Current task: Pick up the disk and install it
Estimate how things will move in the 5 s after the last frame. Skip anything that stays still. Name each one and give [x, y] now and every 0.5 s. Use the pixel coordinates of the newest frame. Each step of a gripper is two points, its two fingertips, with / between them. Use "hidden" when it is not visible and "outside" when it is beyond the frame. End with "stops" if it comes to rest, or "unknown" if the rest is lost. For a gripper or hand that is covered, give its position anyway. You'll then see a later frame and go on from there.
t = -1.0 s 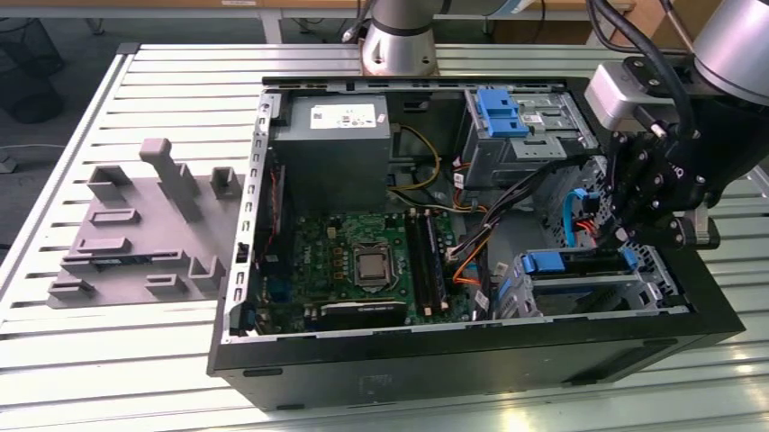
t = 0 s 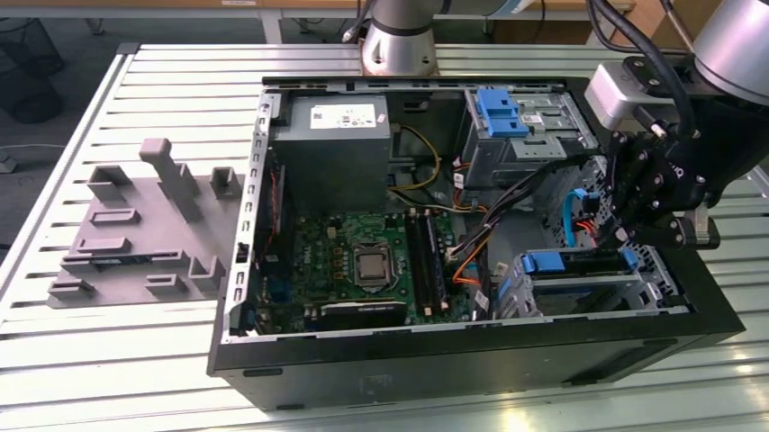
gripper: [608, 242]/[608, 243] [608, 242]/[608, 243] [604, 243]/[604, 243] [602, 243]/[602, 243] [608, 236]/[608, 236] [599, 235]/[599, 236] [600, 229]/[600, 230] [610, 216]/[611, 217] [609, 207]/[610, 208] [602, 199]/[602, 200] [600, 198]/[601, 198]

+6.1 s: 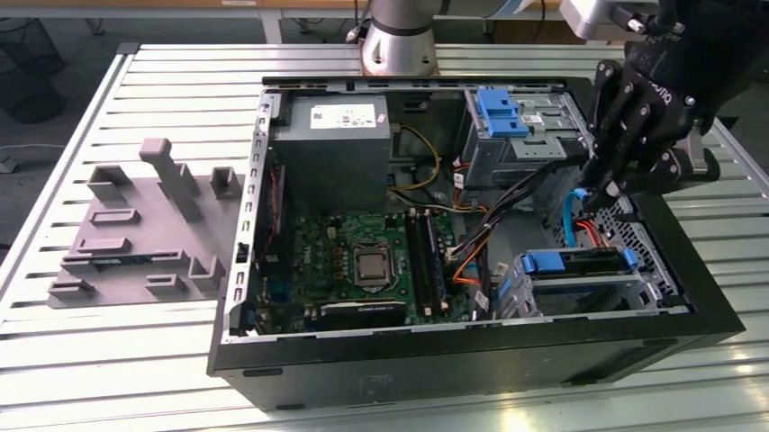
gripper: [591, 186]/[599, 204] [587, 190]/[595, 208] [586, 198]/[593, 212] [587, 204]/[589, 209] [586, 204]/[589, 209] [586, 204]/[589, 209] [586, 204]/[589, 209] [583, 199]/[585, 204] [582, 206]/[584, 211] [580, 210]/[582, 215] [579, 212]/[581, 217]

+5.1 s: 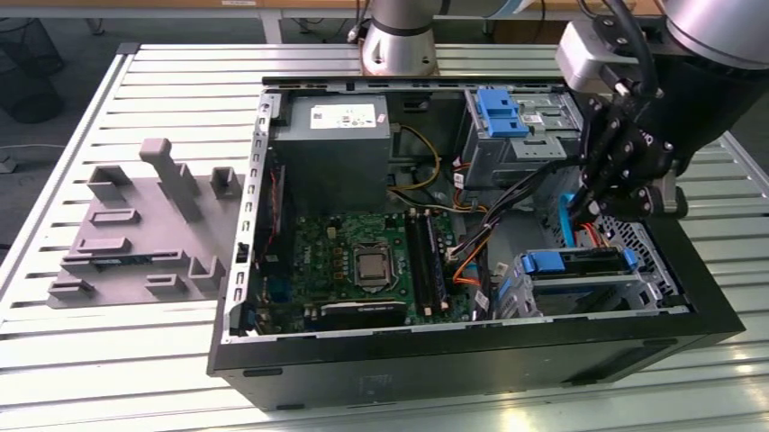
gripper: [580, 213]/[582, 218] [581, 222]/[584, 227] [581, 229]/[583, 234] [582, 231]/[584, 236] [584, 234]/[586, 240] [585, 239]/[587, 245] stops

